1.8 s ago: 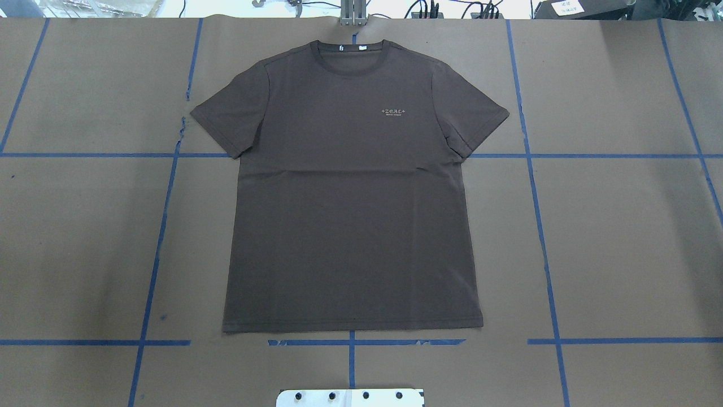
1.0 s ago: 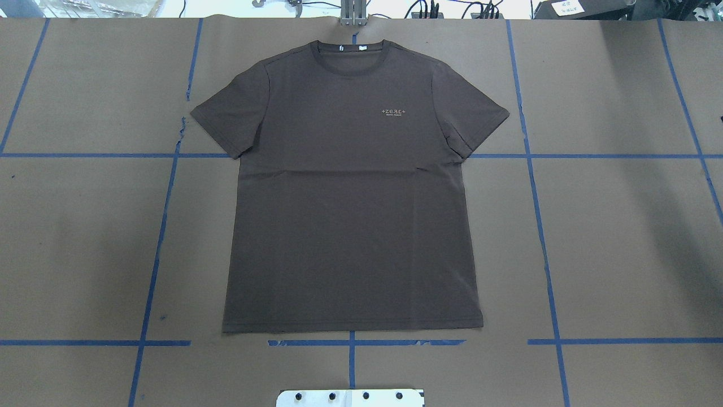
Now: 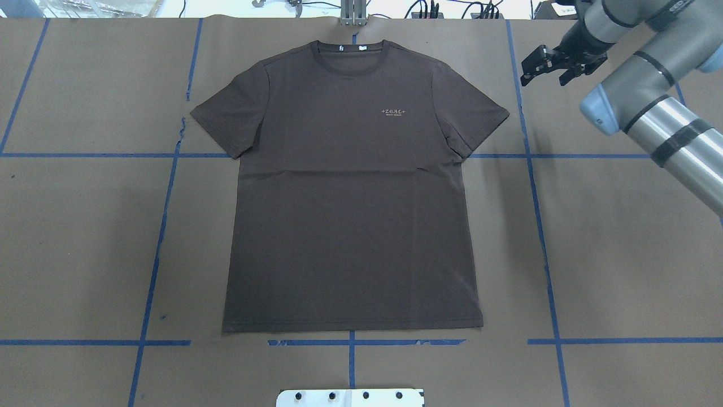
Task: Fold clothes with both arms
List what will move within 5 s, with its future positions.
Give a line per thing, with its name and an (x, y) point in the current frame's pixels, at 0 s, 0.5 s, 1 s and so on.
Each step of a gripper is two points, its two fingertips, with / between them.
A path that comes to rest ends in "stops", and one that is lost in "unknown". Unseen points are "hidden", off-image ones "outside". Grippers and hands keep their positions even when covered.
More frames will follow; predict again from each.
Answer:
robot's left gripper: outside outside outside outside outside outside outside outside outside outside/(7, 74) (77, 88)/(117, 89)
robot's right gripper: (524, 85)/(559, 85) (485, 101)/(520, 100) (484, 110)/(519, 109) (487, 113)/(519, 112) (492, 115)/(511, 114) (499, 114)/(500, 114) (469, 91)/(470, 91) (407, 94)/(408, 94) (385, 107)/(398, 104) (383, 98)/(420, 95) (444, 76)/(485, 77)

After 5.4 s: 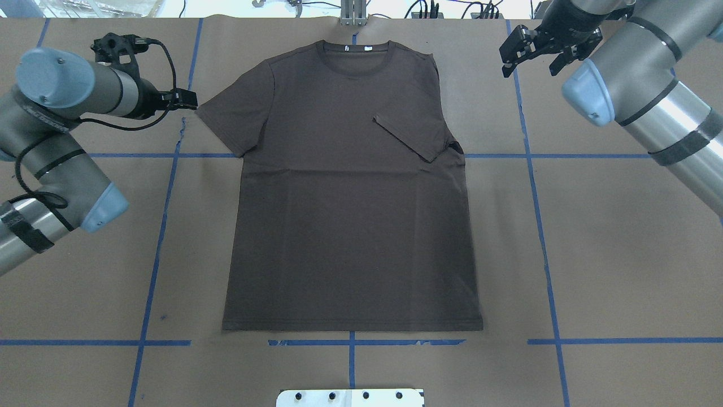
robot's left gripper: (152, 110)/(191, 106) (171, 107)/(207, 103) (180, 106)/(216, 102) (186, 110)/(219, 106) (190, 111)/(220, 108) (200, 109)/(218, 107) (213, 105)/(214, 105) (252, 83)/(253, 83) (299, 88)/(300, 87) (309, 91)/(310, 91) (310, 92)/(315, 90)
robot's right gripper: (504, 76)/(547, 74) (517, 78)/(561, 77) (515, 78)/(559, 77) (513, 79)/(557, 78) (514, 80)/(557, 79) stops

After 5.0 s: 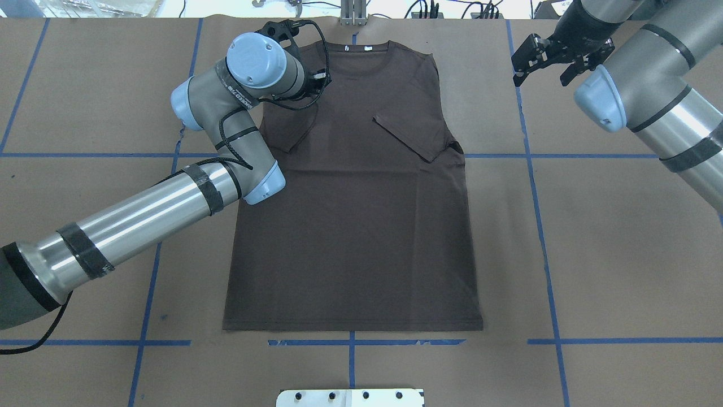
robot's left gripper: (310, 92)/(315, 90) (304, 96)/(335, 85) (281, 122)/(321, 114) (239, 134)/(287, 130) (235, 134)/(285, 131) (235, 134)/(285, 131) (235, 134)/(285, 130) (235, 134)/(285, 131) (235, 135)/(285, 131) (229, 194)/(278, 183) (218, 289)/(263, 271)
robot's right gripper: (516, 84)/(559, 84) (516, 90)/(559, 90) (494, 154)/(538, 155) (457, 245)/(499, 252) (440, 297)/(481, 306) (452, 310)/(494, 319) (455, 319)/(495, 329) (468, 327)/(478, 330) (472, 329)/(473, 329) (467, 321)/(468, 321) (464, 312)/(465, 313)

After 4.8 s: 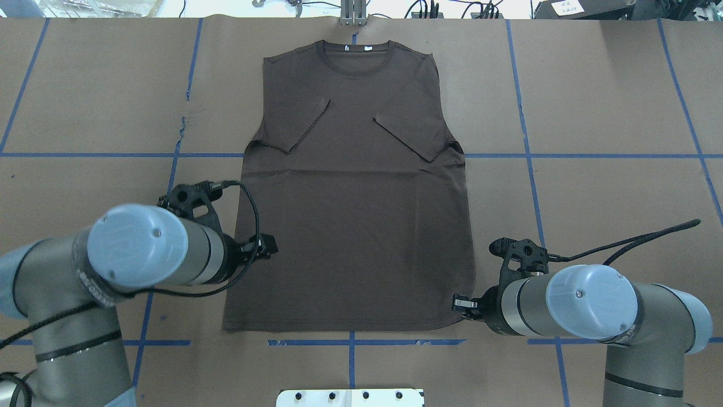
dark brown T-shirt: (354, 191) (354, 191) (354, 191) (354, 191) (354, 191) (354, 191) (354, 191) (353, 196) (354, 229) (355, 256) (353, 224)
robot's left gripper: (221, 265)/(267, 248) (211, 313)/(253, 294) (210, 317)/(251, 299) (210, 327)/(250, 309) (209, 329)/(249, 312) (217, 327)/(245, 315) (235, 321)/(236, 321) (235, 322)/(237, 321) (232, 357)/(234, 357) (227, 397)/(229, 397) (231, 301)/(232, 301)
robot's right gripper: (464, 314)/(465, 315) (461, 310)/(462, 310) (460, 309)/(461, 309) (460, 309)/(461, 309) (462, 306)/(463, 306) (462, 304)/(464, 305) (463, 304)/(464, 304) (467, 305)/(468, 305) (500, 339)/(501, 339) (514, 360)/(515, 360) (495, 265)/(497, 265)

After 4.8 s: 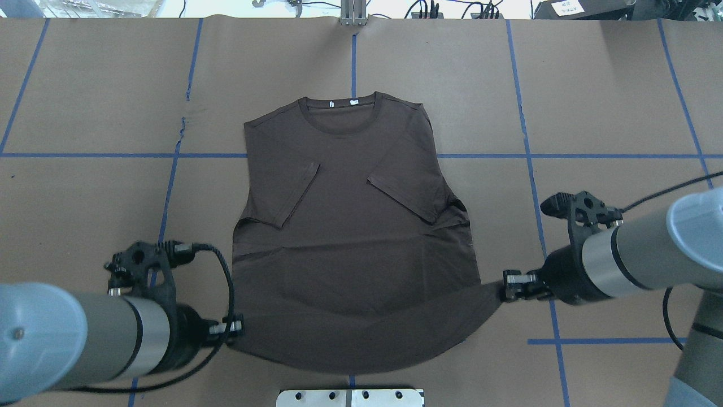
dark brown T-shirt: (354, 239) (351, 197) (348, 184) (345, 173) stops
robot's left gripper: (230, 343)/(232, 342) (232, 221)/(234, 221) (225, 168)/(226, 168) (218, 144)/(219, 144) (225, 131)/(226, 130) (220, 120)/(222, 120) (225, 116)/(226, 116) (227, 116)/(236, 114) (214, 114)/(252, 106) (215, 112)/(255, 103) (220, 111)/(260, 100)
robot's right gripper: (502, 302)/(503, 302) (478, 189)/(478, 189) (458, 127)/(459, 127) (443, 99)/(444, 99) (440, 95)/(441, 95) (441, 97)/(442, 97) (440, 96)/(441, 96) (438, 96)/(439, 96) (426, 96)/(449, 97) (420, 136)/(457, 141) (428, 181)/(465, 186)

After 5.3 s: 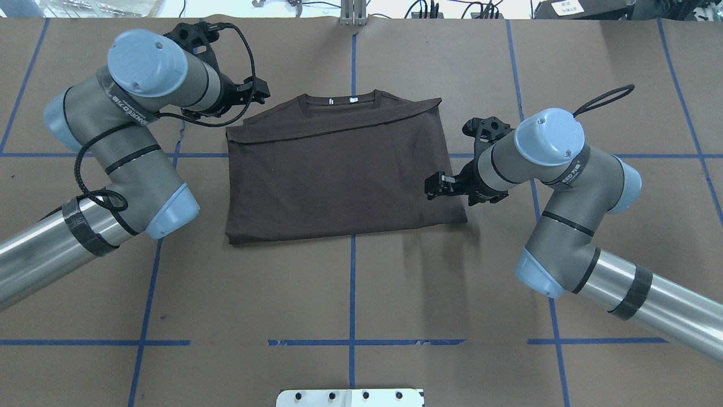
dark brown T-shirt: (345, 168) (345, 168) (345, 169) (348, 171) (392, 226) (423, 280) stops
robot's left gripper: (220, 112)/(261, 100) (221, 111)/(261, 99) (222, 111)/(262, 98) (223, 109)/(264, 97) (228, 114)/(268, 102) (231, 119)/(272, 108) (256, 175)/(297, 160) (275, 265)/(311, 246) (282, 290)/(311, 273) (295, 278)/(298, 276) (288, 251)/(288, 251)
robot's right gripper: (430, 196)/(467, 201) (434, 209)/(470, 213) (446, 217)/(458, 218) (456, 222)/(457, 222) (493, 296)/(495, 296) (495, 401)/(500, 401) (460, 364)/(498, 368) (438, 298)/(481, 307) (435, 287)/(477, 297) stops

